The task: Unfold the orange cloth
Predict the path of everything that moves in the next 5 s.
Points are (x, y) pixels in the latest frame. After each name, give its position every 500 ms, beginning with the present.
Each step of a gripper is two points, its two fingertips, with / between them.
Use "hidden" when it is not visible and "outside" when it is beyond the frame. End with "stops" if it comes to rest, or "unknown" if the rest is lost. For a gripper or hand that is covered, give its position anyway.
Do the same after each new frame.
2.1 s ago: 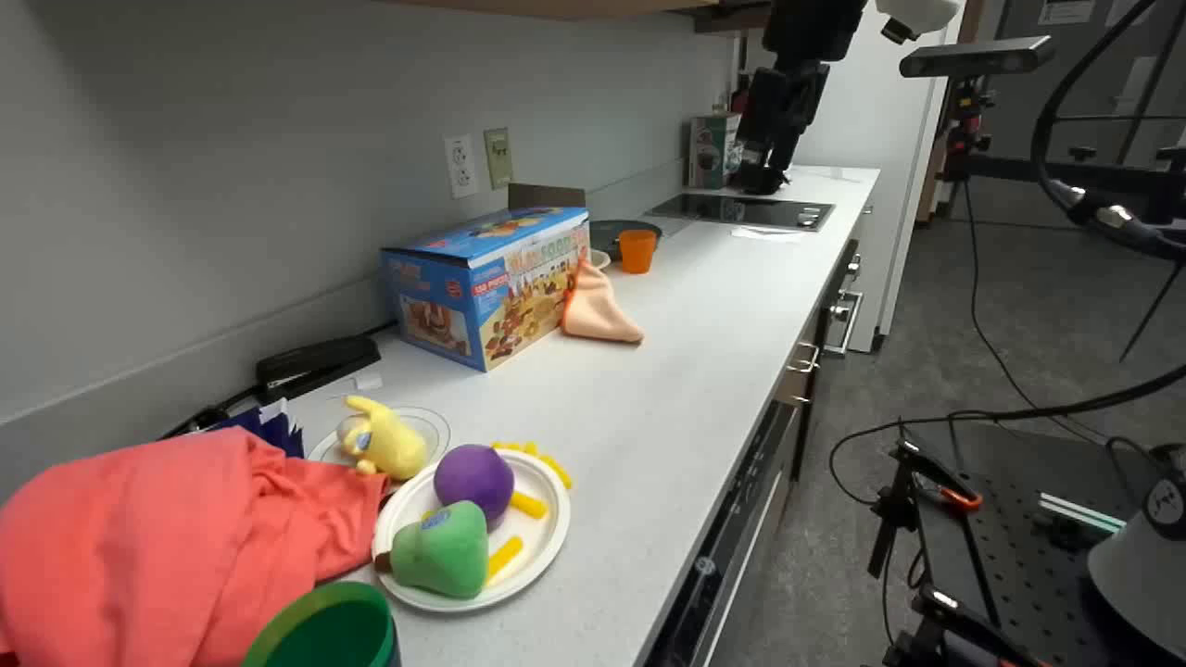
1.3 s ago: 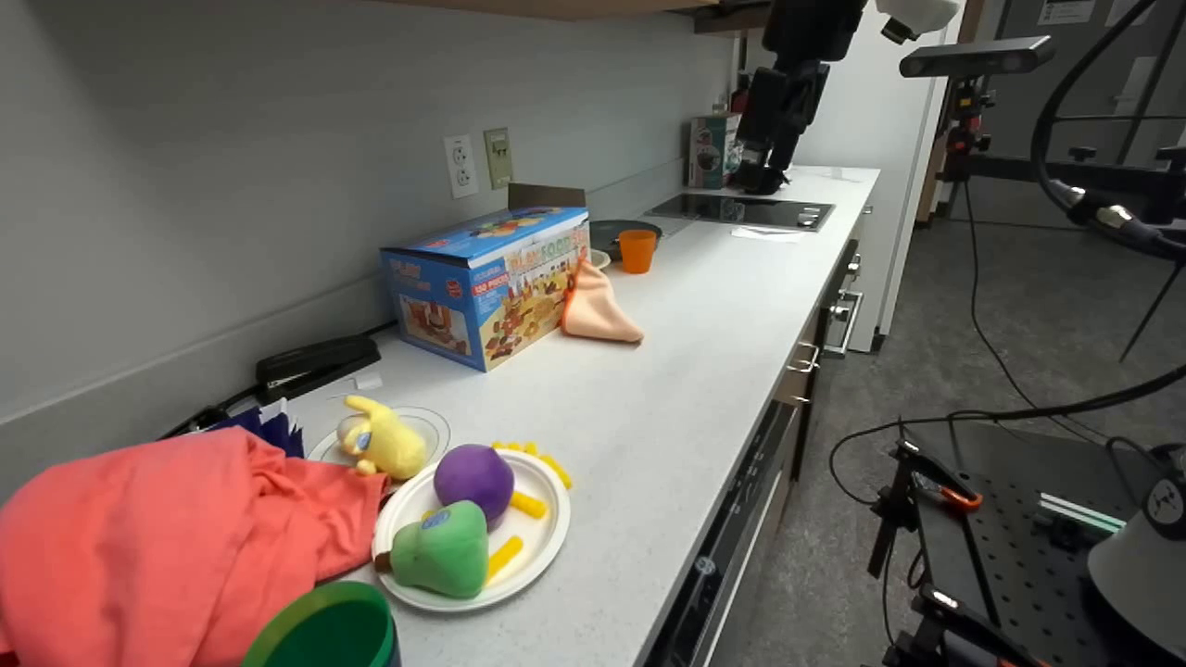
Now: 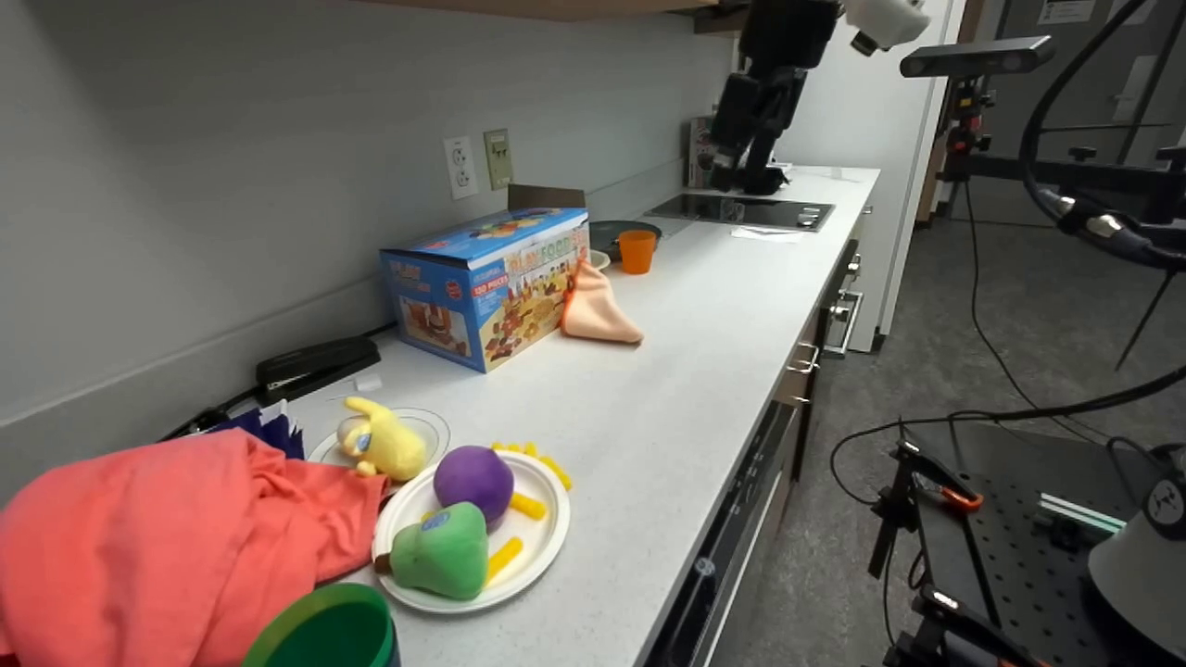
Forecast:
gripper: (753, 167)/(721, 186) (672, 212)/(632, 234) (675, 209)/(635, 229) (668, 231)/(628, 249) (668, 233)/(628, 251) (664, 265)/(626, 285) (636, 281)/(599, 302) (635, 293)/(600, 315) (662, 285)/(627, 306) (692, 268)/(654, 287) (669, 270)/(631, 289)

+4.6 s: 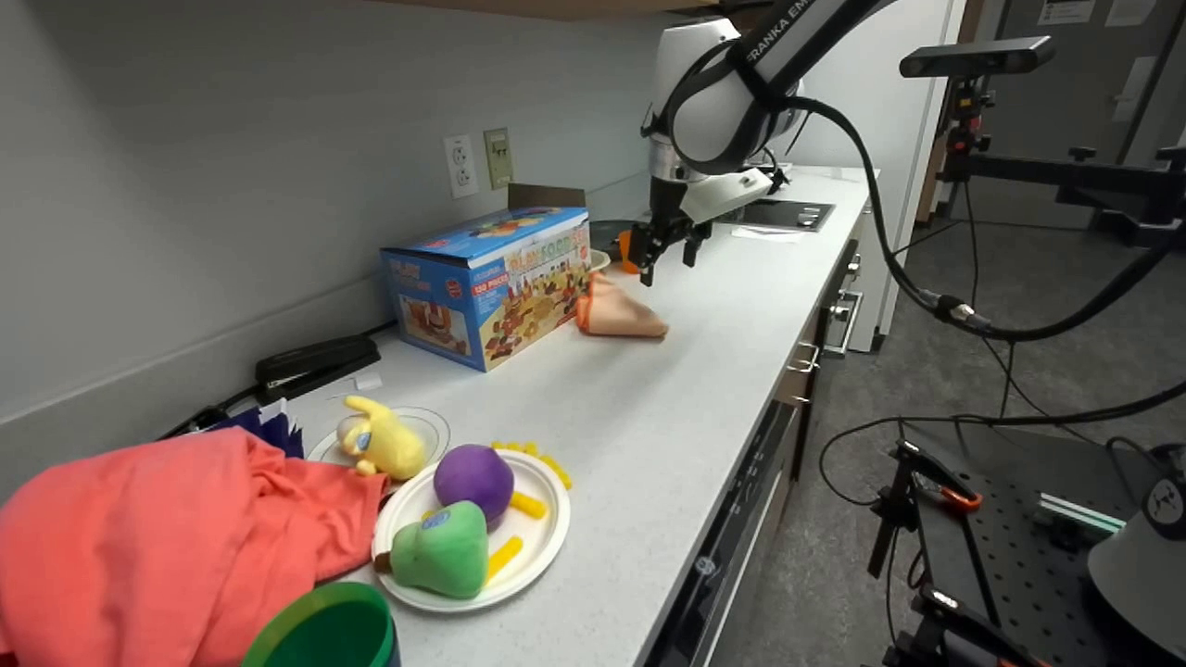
orange cloth: (615, 311) (617, 311) (631, 313) (647, 315) (658, 313) stops
gripper: (686, 264)/(648, 282) (669, 278)/(631, 297) (661, 302)/(625, 324) (698, 300)/(661, 322) (729, 281)/(688, 298) (707, 265)/(669, 279) (699, 269)/(662, 284) (680, 264)/(643, 276) (673, 274)/(642, 281) (657, 292)/(637, 296) (640, 297)/(637, 298)

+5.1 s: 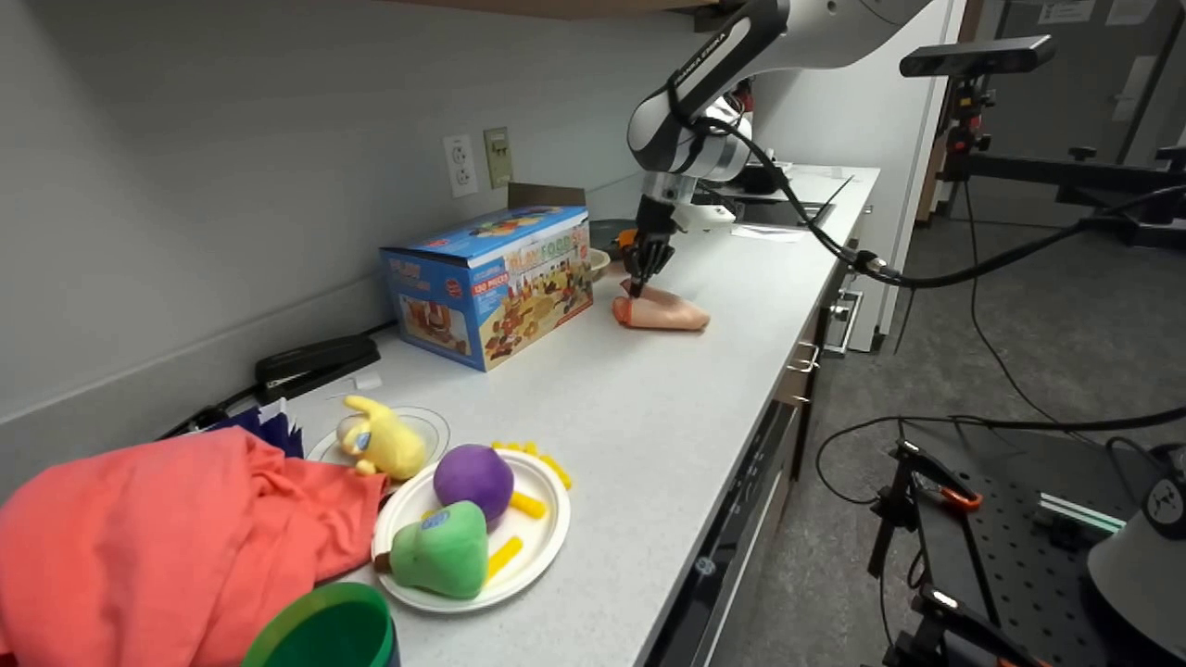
orange cloth: (656, 309) (658, 296) (669, 285) (678, 330) (676, 335) (676, 335) (676, 335) (674, 336) (645, 319) (633, 315) (632, 315)
gripper: (638, 294)/(636, 295) (635, 266)/(634, 266) (652, 251)/(651, 251) (664, 263)/(659, 263) (672, 261)/(660, 259) (673, 282)/(658, 286) (697, 312)/(685, 321) (699, 328)/(687, 342) (661, 316)/(647, 338) (655, 304)/(635, 325) (636, 279)/(615, 297)

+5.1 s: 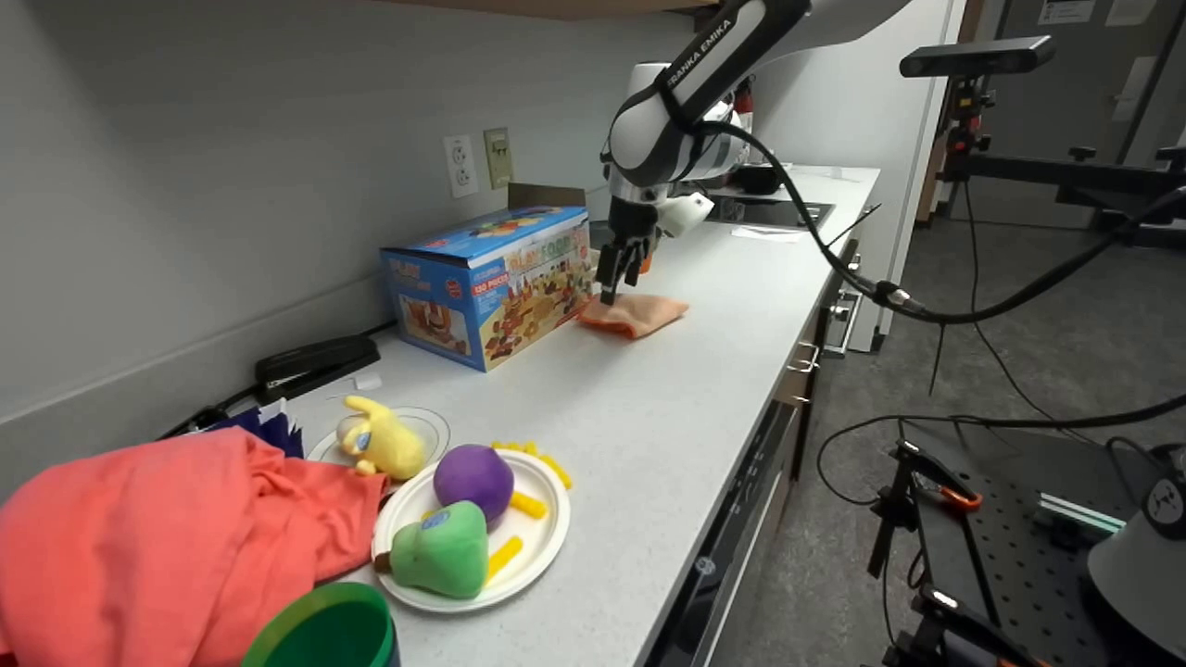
orange cloth: (632, 315) (617, 320) (613, 316) (617, 313) (619, 311) (623, 309) (623, 309) (622, 298) (636, 250) (613, 304) (613, 304)
gripper: (630, 283)/(608, 302) (597, 321)/(576, 340) (598, 310)/(588, 318) (600, 305)/(585, 317) (602, 303)/(587, 316) (608, 294)/(584, 315) (605, 301)/(587, 317) (592, 300)/(588, 303) (600, 207)/(598, 208) (641, 183)/(631, 187) (655, 186)/(631, 197)

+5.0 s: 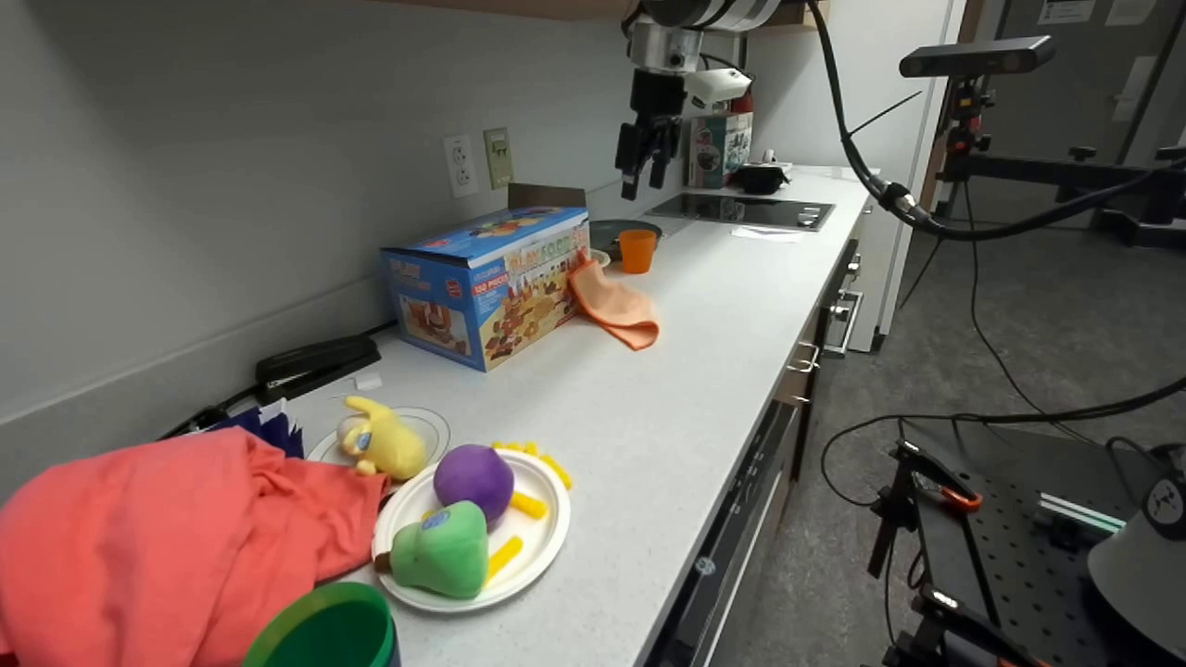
orange cloth: (613, 304) (613, 304) (614, 304) (615, 304) (617, 304) (617, 304) (617, 306) (623, 307) (639, 313) stops
gripper: (655, 186)/(631, 197) (644, 239)/(619, 255) (642, 297)/(621, 316) (649, 315)/(631, 333) (683, 300)/(661, 319) (674, 274)/(652, 293) (648, 314)/(625, 332) (660, 332)/(637, 349) (697, 316)/(673, 328) (699, 297)/(676, 305) (659, 306)/(637, 321)

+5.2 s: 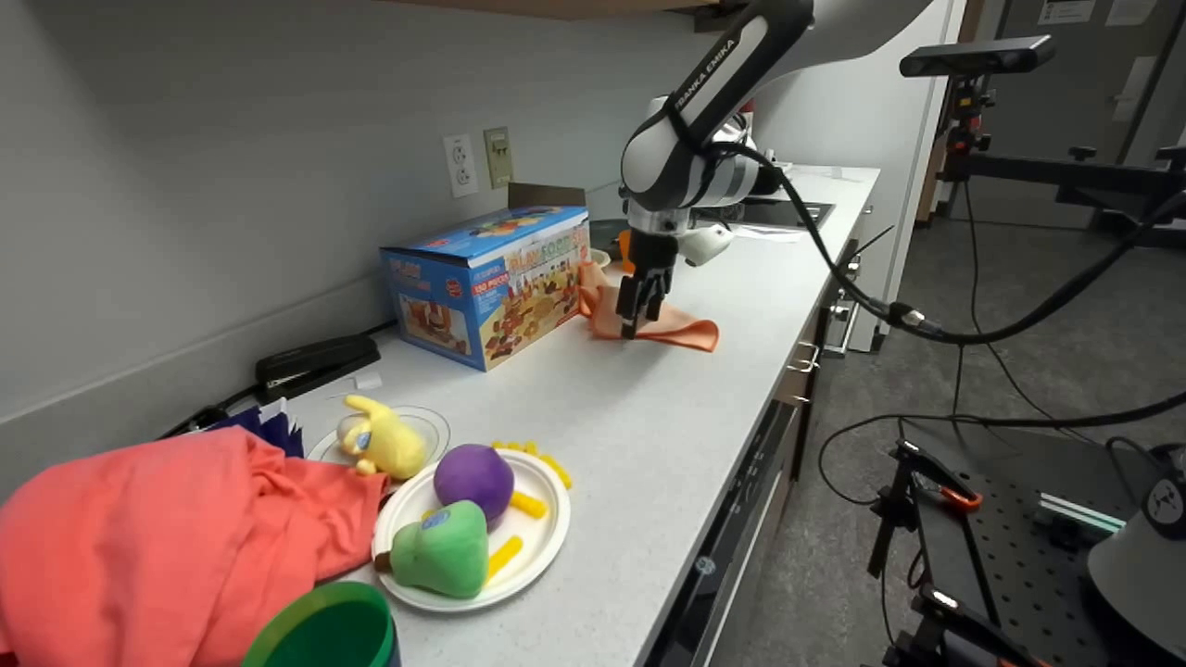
orange cloth: (641, 315) (648, 320) (655, 326) (658, 328) (658, 328) (657, 329) (656, 330) (657, 330) (658, 334) stops
gripper: (651, 319)/(630, 336) (664, 329)/(639, 340) (703, 323)/(673, 322) (674, 314)/(650, 320) (639, 328)/(620, 342) (626, 338)/(612, 357) (619, 338)/(609, 361) (611, 346)/(603, 371) (616, 355)/(607, 372) (610, 360)/(608, 363) (606, 340)/(605, 342)

